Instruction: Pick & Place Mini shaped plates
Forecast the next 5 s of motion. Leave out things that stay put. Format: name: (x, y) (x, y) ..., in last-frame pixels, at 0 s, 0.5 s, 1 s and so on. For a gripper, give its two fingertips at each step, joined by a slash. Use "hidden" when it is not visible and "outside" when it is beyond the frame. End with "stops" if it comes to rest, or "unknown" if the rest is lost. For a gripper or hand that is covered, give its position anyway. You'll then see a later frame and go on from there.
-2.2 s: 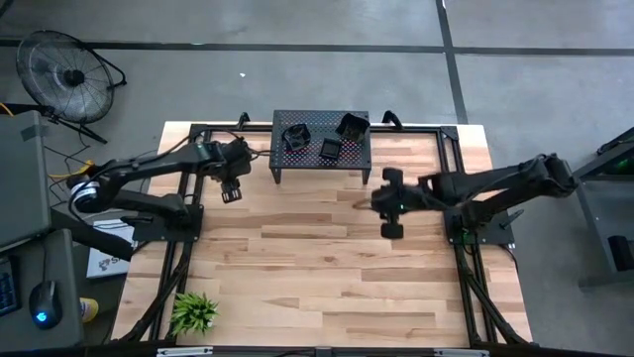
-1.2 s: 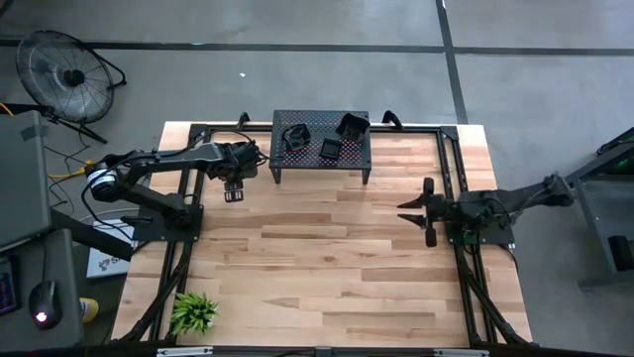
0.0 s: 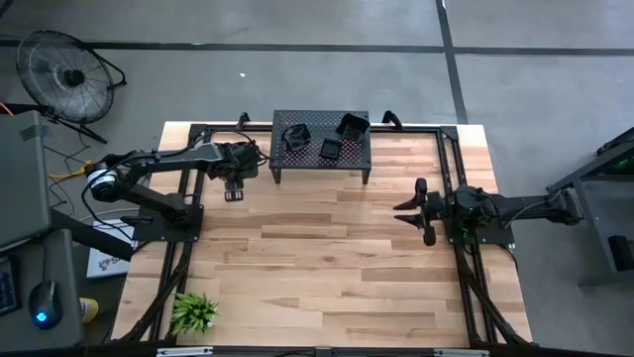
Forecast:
robot's left gripper: (238, 171)/(238, 181) (232, 166)/(234, 175) (231, 160)/(232, 169) (222, 161)/(223, 170) (225, 162)/(225, 171) (229, 161)/(229, 167) (231, 161)/(230, 168) (237, 158)/(236, 164) (240, 158)/(238, 165) stops

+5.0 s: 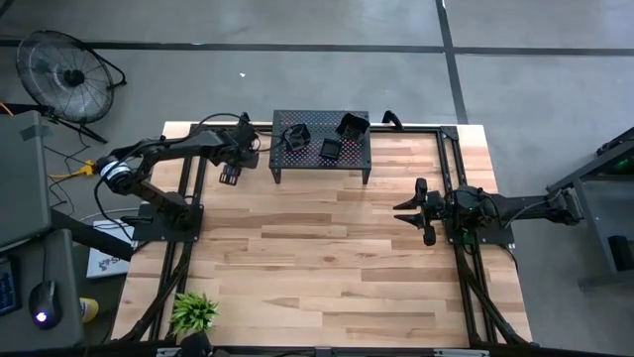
black mini plate: (247, 159) (247, 159) (247, 159) (247, 159) (246, 159) (243, 159) (239, 156) (237, 150) (247, 143) (262, 136) (278, 134)
robot's left gripper: (242, 155)/(239, 167) (240, 155)/(237, 167) (239, 156)/(237, 165) (239, 158)/(238, 163) (238, 161)/(238, 161) (233, 164)/(233, 164) (230, 159)/(230, 159) (237, 158)/(237, 159) (242, 156)/(242, 156) (253, 150)/(253, 151) (268, 148)/(268, 148)

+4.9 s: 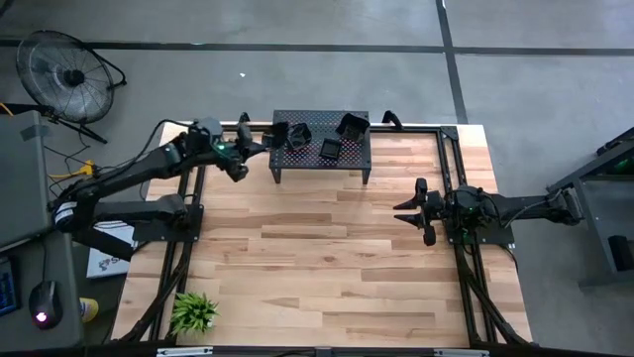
black mini plate: (275, 135) (286, 129) (297, 124) (300, 125) (297, 128) (298, 130) stops
robot's left gripper: (265, 148)/(265, 148) (278, 147)/(278, 147) (287, 137)/(287, 137) (287, 136)/(287, 136) (285, 140)/(285, 140) (286, 144)/(286, 144) (287, 146)/(287, 146) (287, 142)/(285, 145) (294, 136)/(289, 141) (288, 139)/(285, 146) (294, 195)/(293, 196)

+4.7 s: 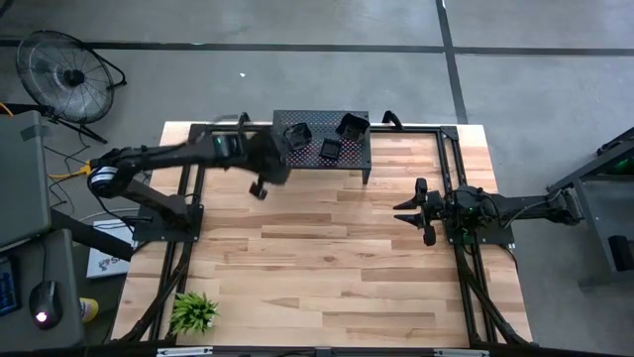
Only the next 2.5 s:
robot's left gripper: (290, 168)/(288, 171) (289, 203)/(289, 203) (267, 206)/(267, 206) (254, 207)/(254, 207) stops

